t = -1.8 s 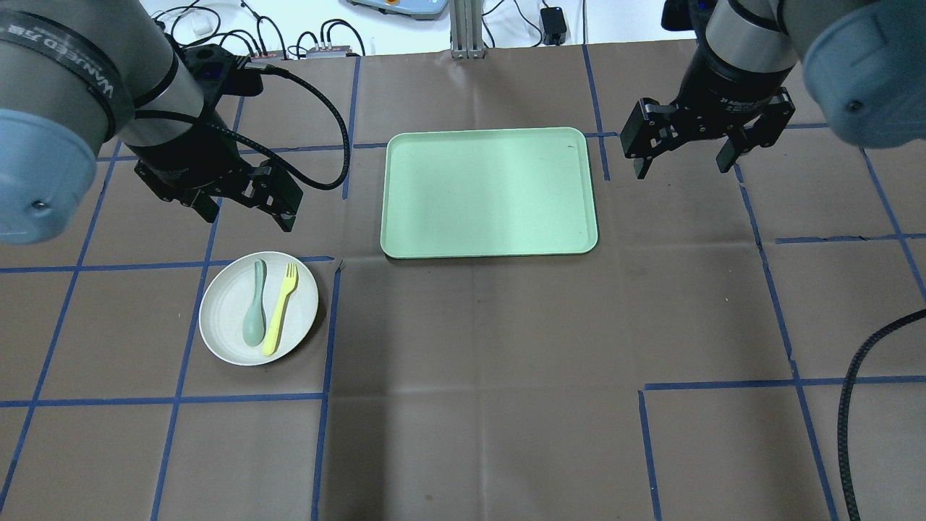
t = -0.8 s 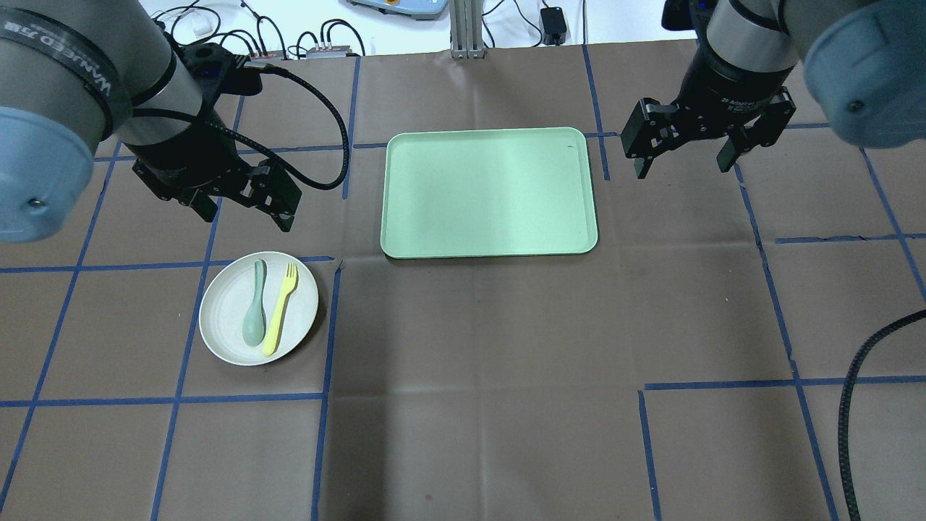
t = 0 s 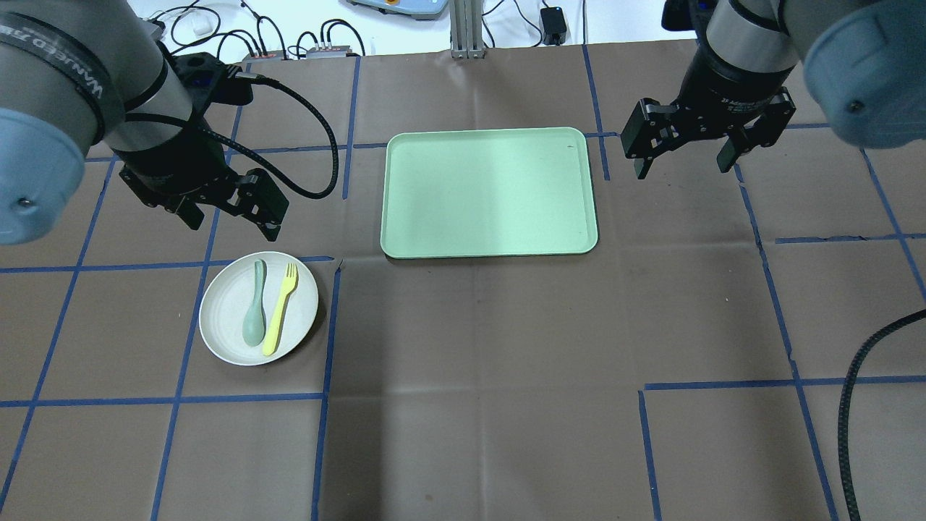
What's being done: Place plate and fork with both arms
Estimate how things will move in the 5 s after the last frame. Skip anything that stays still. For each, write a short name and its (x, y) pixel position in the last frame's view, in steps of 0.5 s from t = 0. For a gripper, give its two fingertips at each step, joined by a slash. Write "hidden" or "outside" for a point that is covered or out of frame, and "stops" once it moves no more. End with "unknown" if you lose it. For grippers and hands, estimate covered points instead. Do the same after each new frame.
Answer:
white round plate: (259, 308) (259, 308) (259, 308) (259, 308) (259, 308) (259, 308) (259, 308) (262, 308) (264, 303) (271, 291) (300, 263)
yellow plastic fork: (281, 308) (281, 308) (281, 308) (281, 308) (281, 308) (281, 308) (281, 308) (284, 307) (286, 301) (293, 291) (321, 262)
grey-green spoon: (256, 304) (256, 304) (256, 304) (256, 304) (256, 304) (256, 304) (256, 304) (259, 304) (262, 298) (268, 288) (296, 261)
robot's left gripper: (185, 228)/(254, 236) (131, 249)/(195, 254) (99, 282)/(157, 283) (109, 288)/(162, 285) (136, 287)/(183, 284) (179, 302)/(220, 298) (196, 308)/(230, 304) (208, 308)/(225, 306) (213, 303)/(214, 303) (221, 291)/(222, 291) (245, 276)/(246, 276)

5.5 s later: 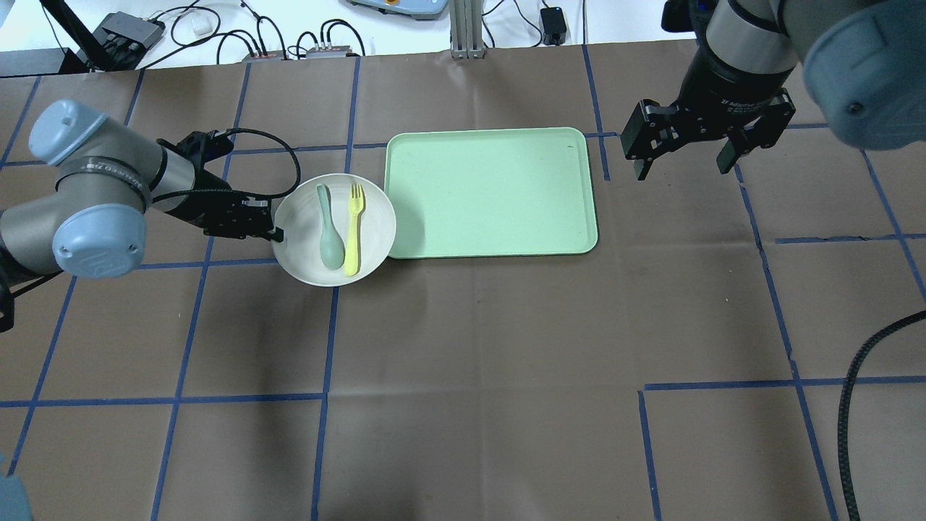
white round plate: (334, 230) (391, 193) (447, 172) (467, 175) (474, 175) stops
yellow plastic fork: (354, 229) (409, 194) (463, 173) (482, 178) (487, 177) (492, 175) stops
grey-green spoon: (328, 229) (386, 193) (441, 170) (460, 175) (466, 175) stops
robot's left gripper: (287, 226)/(289, 225) (359, 183)/(360, 183) (401, 171)/(403, 170) (413, 177)/(415, 176) (420, 180)/(421, 180) (426, 177)/(427, 176) (425, 177)/(430, 176) (416, 170)/(437, 164) (364, 157)/(413, 147) (266, 184)/(334, 185) (216, 258)/(290, 267)
robot's right gripper: (642, 172)/(718, 166) (642, 171)/(718, 165) (639, 170)/(715, 165) (637, 170)/(712, 165) (637, 169)/(712, 165) (637, 170)/(712, 166) (637, 171)/(713, 167) (639, 170)/(715, 166) (641, 168)/(717, 163) (639, 150)/(715, 145) (620, 128)/(692, 123)

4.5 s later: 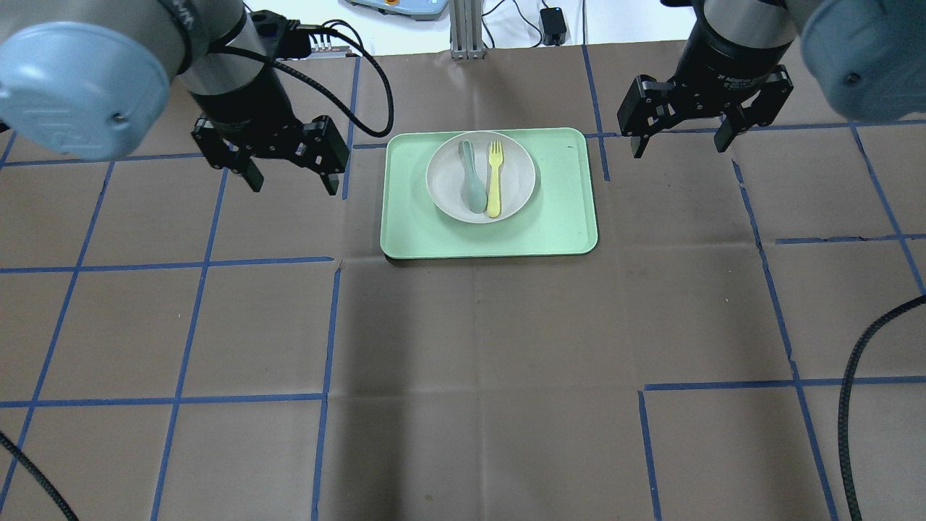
robot's left gripper: (265, 185)/(333, 187) (216, 259)/(290, 268) (199, 261)/(275, 263) (207, 257)/(280, 264) (196, 252)/(270, 264) (199, 243)/(272, 254) (198, 242)/(272, 253) (198, 235)/(272, 246) stops
robot's right gripper: (639, 149)/(715, 144) (619, 127)/(691, 123) (551, 117)/(617, 114) (500, 126)/(558, 124) (490, 145)/(541, 143) (486, 161)/(531, 160) (486, 172)/(518, 171) (491, 176)/(512, 175) (489, 178)/(511, 178) stops

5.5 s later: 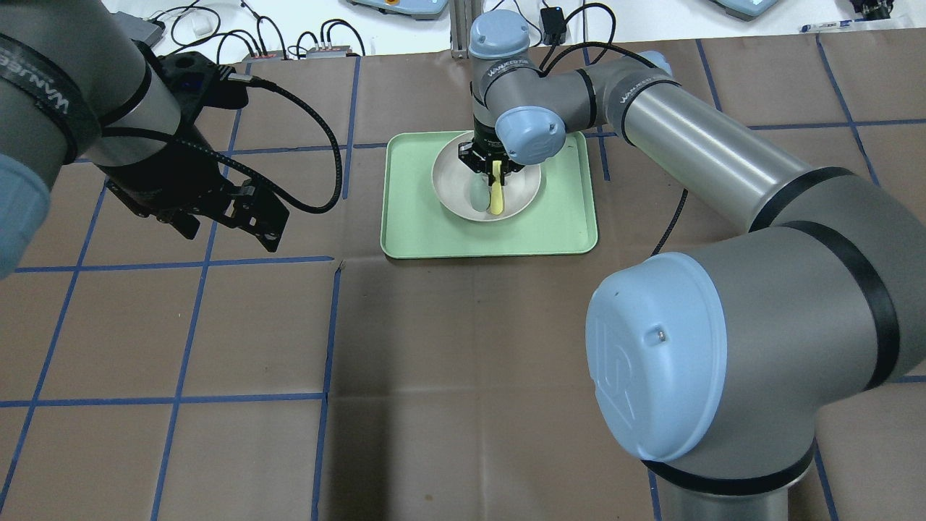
yellow plastic fork: (496, 175) (495, 162) (510, 153) (540, 159) (552, 173) (563, 186) (569, 182) stops
robot's right gripper: (496, 179)/(504, 179) (494, 164)/(502, 164) (502, 151)/(512, 151) (545, 162)/(555, 162) (560, 180)/(568, 180) (562, 188)/(570, 188) (566, 183)/(577, 183) (557, 165)/(599, 165) (582, 156)/(638, 152) (627, 172)/(694, 166) (642, 201)/(717, 195)

